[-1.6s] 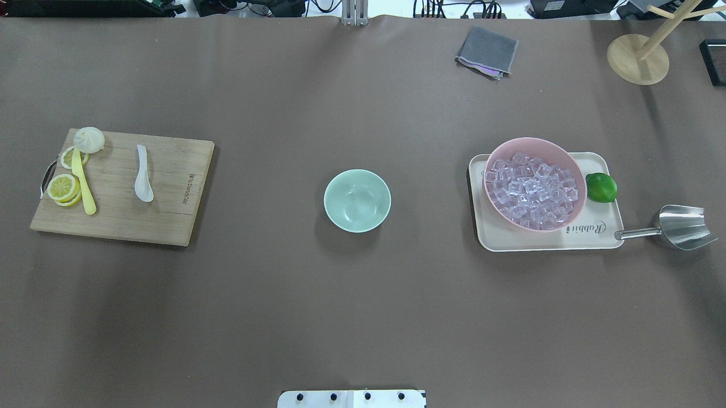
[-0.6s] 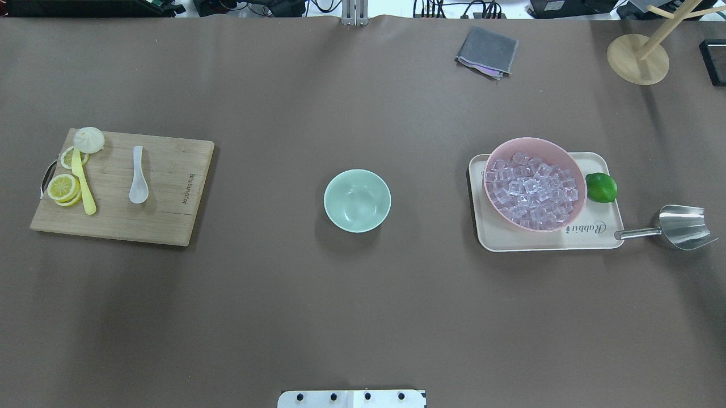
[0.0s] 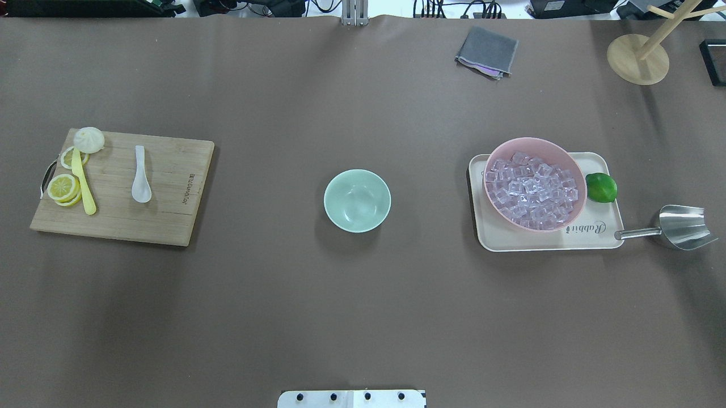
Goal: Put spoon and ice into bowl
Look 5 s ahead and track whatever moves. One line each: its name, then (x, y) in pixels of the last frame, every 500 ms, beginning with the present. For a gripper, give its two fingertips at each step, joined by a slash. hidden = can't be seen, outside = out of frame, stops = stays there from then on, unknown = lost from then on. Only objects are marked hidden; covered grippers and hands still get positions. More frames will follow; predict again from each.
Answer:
clear ice cube: (518, 193) (518, 193) (518, 193) (518, 193) (518, 193) (518, 193) (518, 193) (518, 193) (518, 192) (508, 181) (423, 186)
robot's left gripper: outside outside outside outside outside/(27, 126) (26, 120)/(67, 124) (29, 122)/(70, 125) (30, 121)/(71, 125) (34, 118)/(74, 121) (50, 114)/(90, 118) (73, 121)/(113, 123)
robot's right gripper: outside outside (714, 164)/outside (652, 165)/(690, 158) (549, 167)/(589, 155) (514, 186)/(549, 170) (513, 193)/(546, 179) (518, 193)/(539, 184) (521, 192)/(532, 187) (507, 183)/(517, 179) (410, 191)/(421, 189)

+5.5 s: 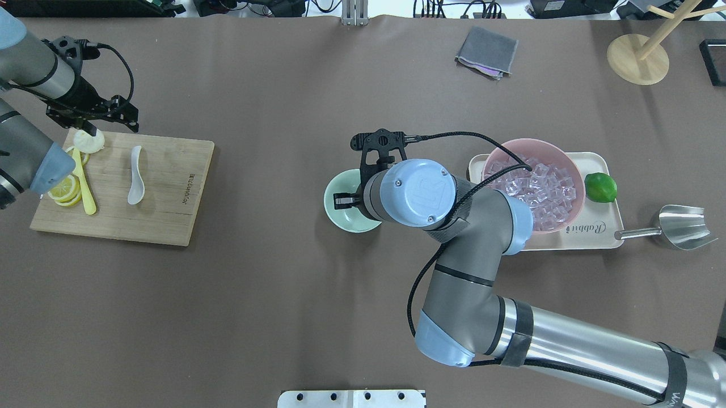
white ceramic spoon: (137, 177) (137, 177) (138, 177) (149, 174) (161, 171) (216, 168) (307, 182) (350, 198) stops
clear ice cube: (338, 202) (336, 206) (353, 205) (353, 205) (353, 205) (353, 205) (353, 205) (354, 203) (358, 198) stops
robot's left gripper: (95, 131)/(135, 129) (99, 135)/(138, 131) (117, 152)/(151, 146) (136, 162)/(153, 158) (152, 157)/(155, 157) (214, 143)/(217, 143) (318, 157)/(321, 156) (333, 171)/(347, 165) (259, 155)/(298, 142) (88, 141)/(129, 148) outside
robot's right gripper: (356, 200)/(367, 200) (345, 204)/(362, 202) (346, 189)/(389, 187) (358, 180)/(403, 179) (366, 174)/(412, 174) (473, 142)/(516, 141) (589, 137)/(628, 128) (614, 140)/(653, 128) (645, 136)/(684, 124) (706, 137)/outside outside

